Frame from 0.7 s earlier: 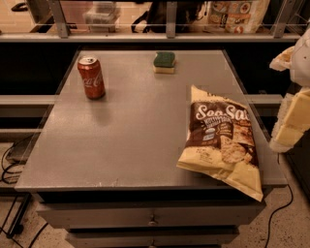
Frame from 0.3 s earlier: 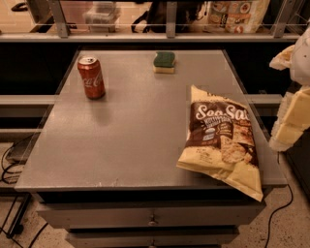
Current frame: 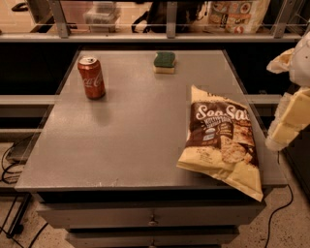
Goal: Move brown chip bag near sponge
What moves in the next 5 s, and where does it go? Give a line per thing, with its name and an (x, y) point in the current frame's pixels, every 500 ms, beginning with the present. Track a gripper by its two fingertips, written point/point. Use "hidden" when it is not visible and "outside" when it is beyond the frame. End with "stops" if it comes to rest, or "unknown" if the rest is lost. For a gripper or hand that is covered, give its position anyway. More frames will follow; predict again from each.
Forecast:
brown chip bag: (221, 139) (221, 139) (222, 136) (223, 131) (226, 121) (229, 107) (231, 85) (223, 76) (214, 74) (205, 75) (198, 76)
robot gripper: (271, 146)/(268, 67) (254, 150)/(255, 82) (239, 152)/(243, 97) (225, 152)/(230, 112) (223, 139)/(226, 124) (229, 110)/(231, 101) (234, 76)/(235, 71) (226, 68)/(227, 64) (214, 67)/(215, 62) (202, 70)/(203, 64) (191, 74)/(193, 68)

